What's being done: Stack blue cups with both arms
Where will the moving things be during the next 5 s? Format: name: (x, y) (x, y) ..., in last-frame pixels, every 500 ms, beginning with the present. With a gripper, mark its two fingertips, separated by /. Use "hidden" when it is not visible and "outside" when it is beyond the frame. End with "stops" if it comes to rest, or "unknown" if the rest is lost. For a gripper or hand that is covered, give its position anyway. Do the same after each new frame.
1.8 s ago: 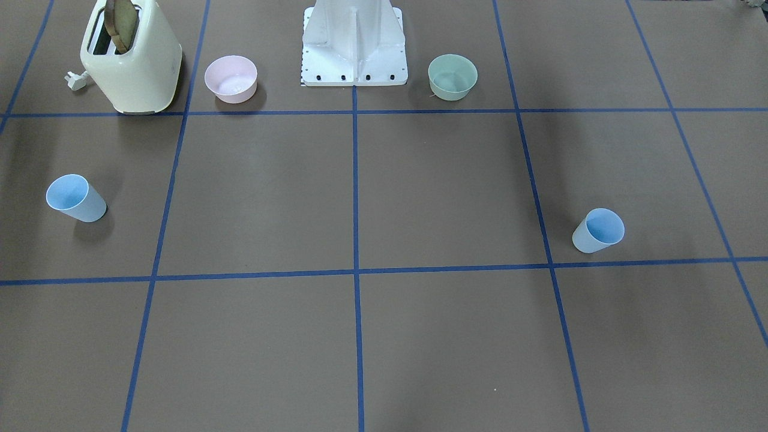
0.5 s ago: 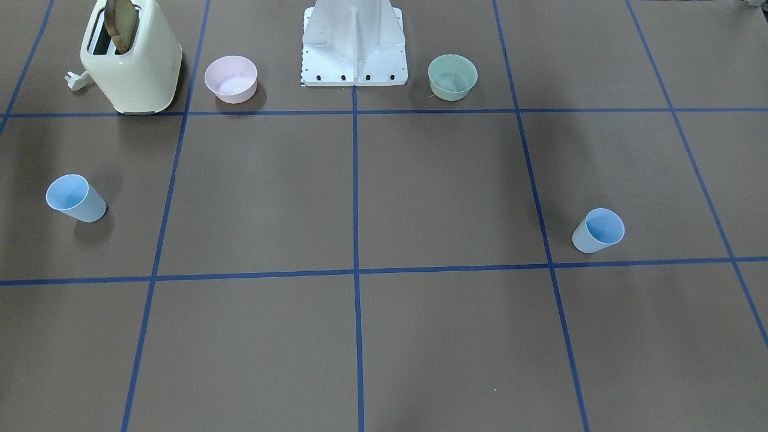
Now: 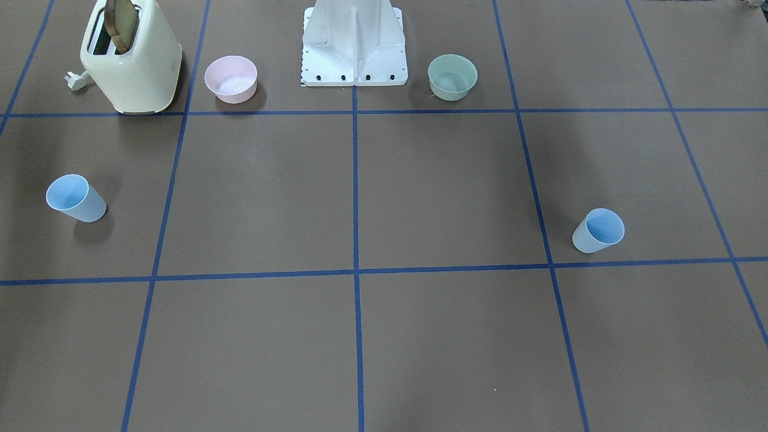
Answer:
light blue cup: (599, 230) (599, 230) (599, 230) (599, 230) (599, 230) (591, 226) (540, 216) (453, 203) (368, 190) (363, 188) (359, 186)
robot's left gripper: outside outside/(766, 190) (712, 212)/(667, 203) (659, 224)/(616, 219) (637, 235)/(603, 231) (611, 235)/(606, 235) (587, 228)/(585, 228) (472, 213)/(470, 212) (387, 192)/(386, 192) (370, 189)/(369, 189) (373, 189)/(367, 189)

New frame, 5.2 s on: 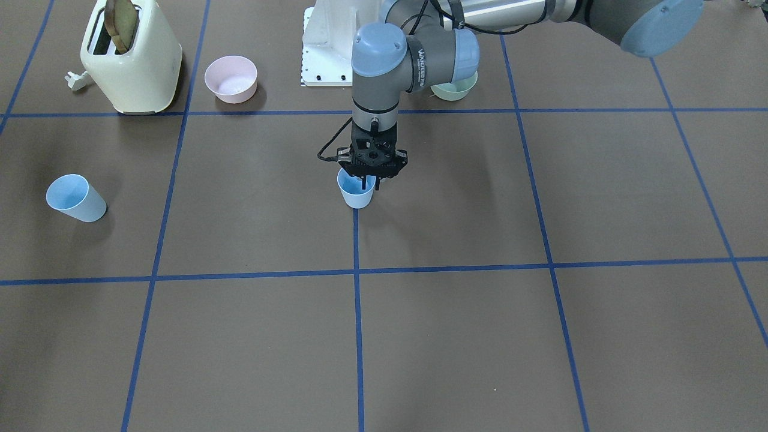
light blue cup: (76, 198) (76, 198) (76, 198) (76, 198) (76, 198) (76, 198) (76, 198) (81, 199) (136, 193) (226, 181) (316, 169)
robot's left gripper: (378, 188)/(362, 188) (430, 192)/(384, 188) (610, 220)/(556, 209) outside/(758, 192) outside outside outside outside outside outside outside
robot's right gripper: outside outside outside (12, 208)/outside (41, 191)/outside (62, 194)/(13, 213) (69, 200)/(31, 215) (61, 207)/(56, 209) (86, 214)/(84, 214) (204, 209)/(203, 209) (316, 170)/(315, 171)

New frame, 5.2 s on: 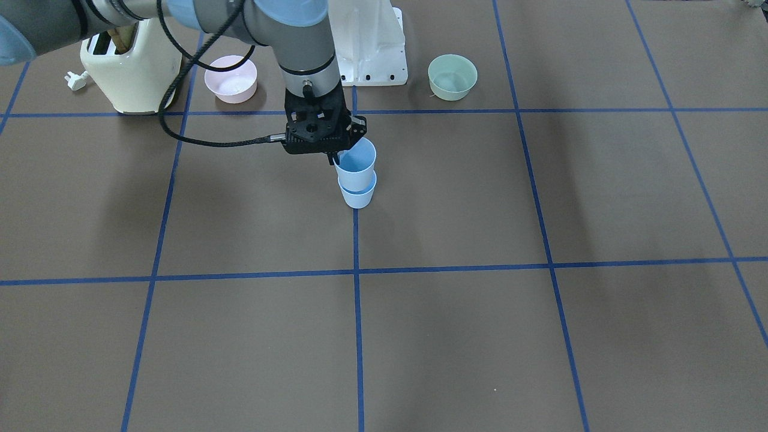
robot's right gripper: (338, 162)/(337, 162) (341, 165)/(339, 165) (342, 168)/(337, 168) (354, 173)/(318, 173) (296, 216)/(243, 222) (103, 269)/(36, 287) outside outside outside stops

